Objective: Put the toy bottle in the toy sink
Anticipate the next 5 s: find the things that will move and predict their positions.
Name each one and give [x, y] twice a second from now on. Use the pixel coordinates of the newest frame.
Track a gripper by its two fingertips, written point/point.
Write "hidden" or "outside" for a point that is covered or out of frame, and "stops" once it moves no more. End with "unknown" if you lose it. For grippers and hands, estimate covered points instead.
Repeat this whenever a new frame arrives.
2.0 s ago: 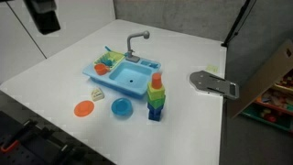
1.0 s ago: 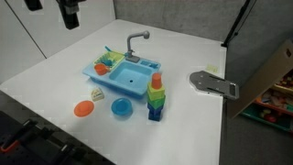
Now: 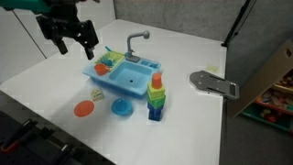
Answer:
gripper: [90, 60]/[66, 55] [93, 66]/[70, 62] [93, 70]/[70, 67] [92, 79]/[71, 76] [95, 90]/[76, 87] [98, 93]/[81, 90] [101, 91]/[84, 88] [100, 91]/[84, 88] [102, 93]/[85, 91] stops

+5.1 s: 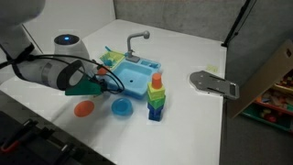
cream toy bottle: [98, 94] [97, 94] [95, 94] [92, 93] [92, 94] [92, 94] [92, 94] [92, 94] [92, 94] [93, 94] [89, 93]
gripper: [102, 92]/[86, 93] [103, 94]/[87, 94] [101, 92]/[92, 92] [91, 93]/[90, 93] [94, 93]/[85, 92] [102, 92]/[86, 89] [99, 92]/[85, 89] [100, 95]/[86, 91] [101, 97]/[88, 93] [100, 96]/[90, 93] [95, 99]/[85, 95]

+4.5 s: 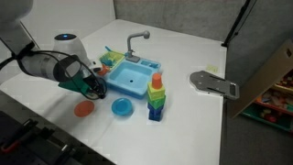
cream toy bottle: [93, 94] [89, 93] [85, 92] [91, 81] [106, 76] [124, 73] [133, 75] [138, 79] [138, 81] stops
gripper: [100, 96]/[90, 93] [95, 98]/[86, 95] [94, 95]/[83, 92] [101, 83]/[90, 80] [117, 77]/[106, 73] [132, 75]/[121, 71] [139, 76]/[130, 72] [143, 79]/[134, 76] [145, 80]/[133, 75] [143, 70]/[130, 65] [132, 65]/[118, 59]

